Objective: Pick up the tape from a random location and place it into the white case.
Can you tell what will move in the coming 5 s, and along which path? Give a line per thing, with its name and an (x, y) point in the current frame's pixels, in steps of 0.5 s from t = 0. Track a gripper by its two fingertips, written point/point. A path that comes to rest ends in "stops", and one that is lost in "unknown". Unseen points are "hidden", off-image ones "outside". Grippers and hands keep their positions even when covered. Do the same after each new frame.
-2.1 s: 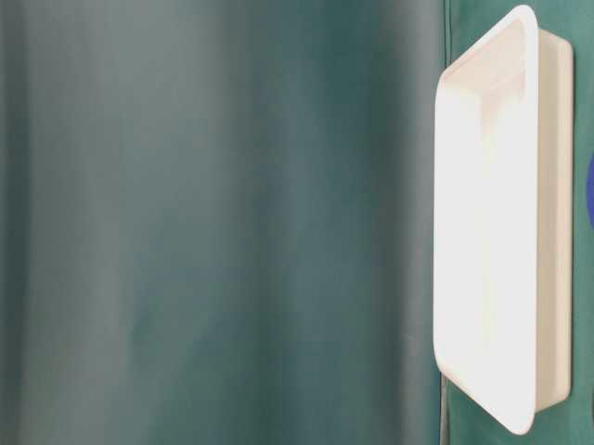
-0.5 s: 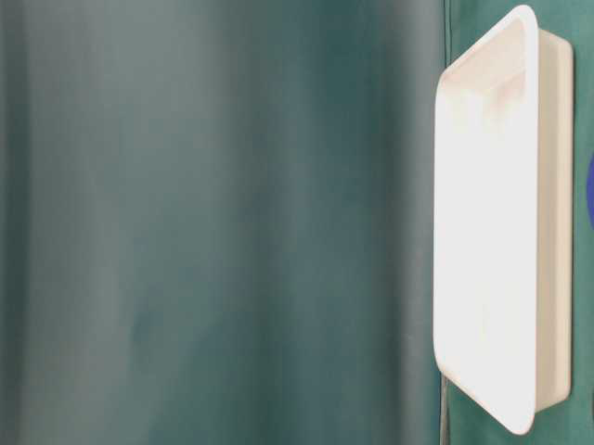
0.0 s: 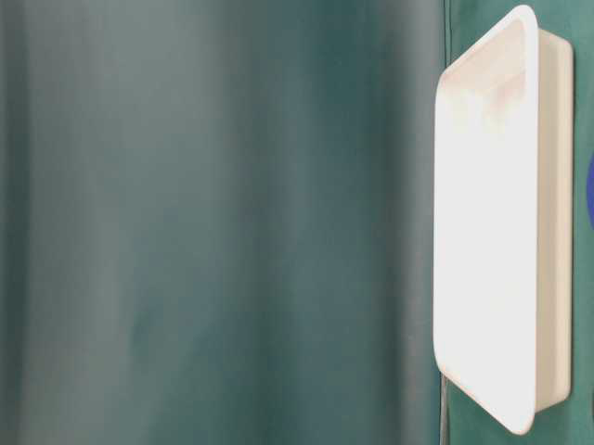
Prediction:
left gripper: outside outside outside outside outside outside (326, 442)/(302, 438) (342, 437)/(317, 431) (434, 426)/(404, 417) outside outside

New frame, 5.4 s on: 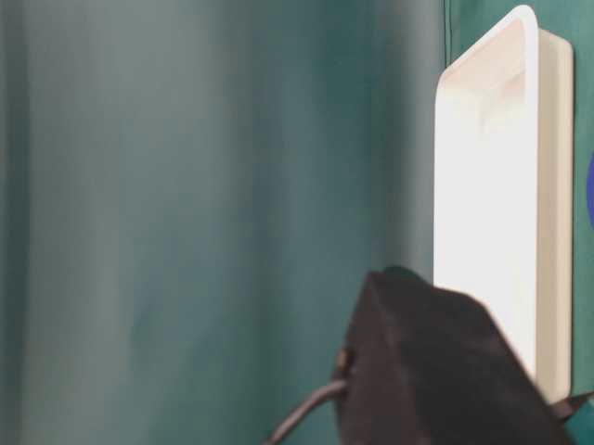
yellow tape roll: hidden hidden hidden hidden hidden hidden hidden hidden hidden (257, 404) (272, 388)
left gripper: outside outside outside outside outside outside outside outside outside (273, 417)/(284, 413) (281, 388)/(287, 385)

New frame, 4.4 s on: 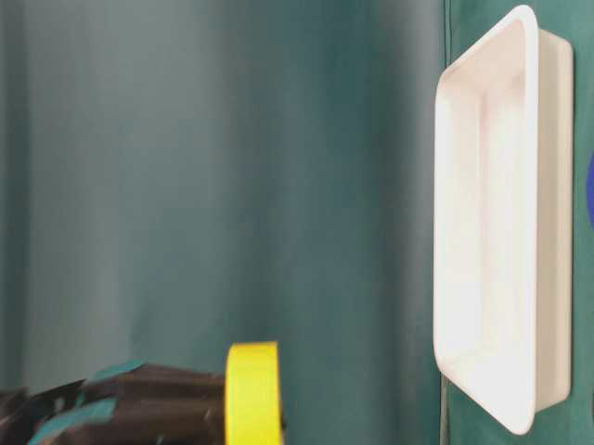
yellow tape roll: (253, 408) (270, 386) (278, 397) (280, 310) (282, 240) (286, 236) (290, 232) (361, 231) (431, 231) (467, 228) (503, 226)
left gripper: (272, 425)/(283, 421) (279, 385)/(286, 382) (286, 400)/(291, 398) (288, 315)/(293, 311) (291, 245)/(296, 241) (295, 241)/(300, 237) (299, 236)/(303, 234) (370, 236)/(374, 232) (441, 235)/(445, 229) (477, 231)/(480, 225) (486, 230)/(483, 224)

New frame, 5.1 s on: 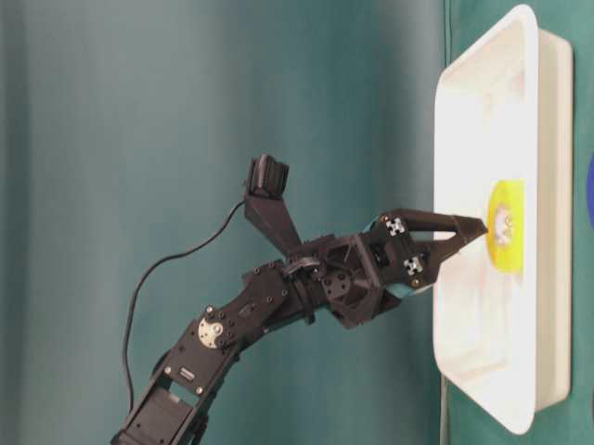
left gripper: (487, 230)/(482, 223) (481, 244)/(474, 237) (425, 241)/(417, 233) (369, 239)/(360, 228) (313, 236)/(303, 223) outside outside outside outside outside outside

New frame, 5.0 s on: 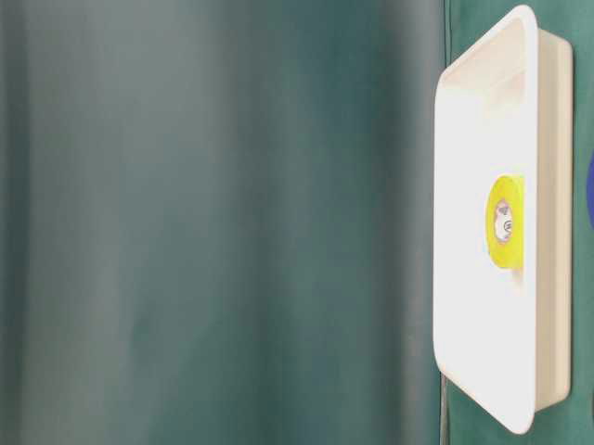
right gripper: outside outside outside (342, 150)/(317, 182) (355, 121)/(333, 159) (386, 96)/(362, 136) (385, 120)/(364, 146) (383, 152)/(370, 154) (386, 159)/(382, 143) (393, 163)/(392, 137) (437, 168)/(426, 142)

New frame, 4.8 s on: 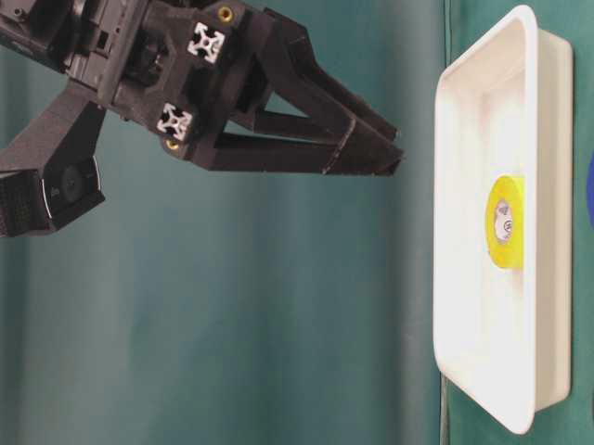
blue tape roll: (592, 191) (592, 191) (592, 191) (592, 191) (592, 191) (592, 191) (592, 191) (546, 182) (428, 160) (319, 148) (303, 146)
right gripper: (399, 162)/(396, 136) (486, 176)/(463, 149) outside outside outside outside outside outside outside (335, 166)/(323, 153) (318, 163)/(307, 150)

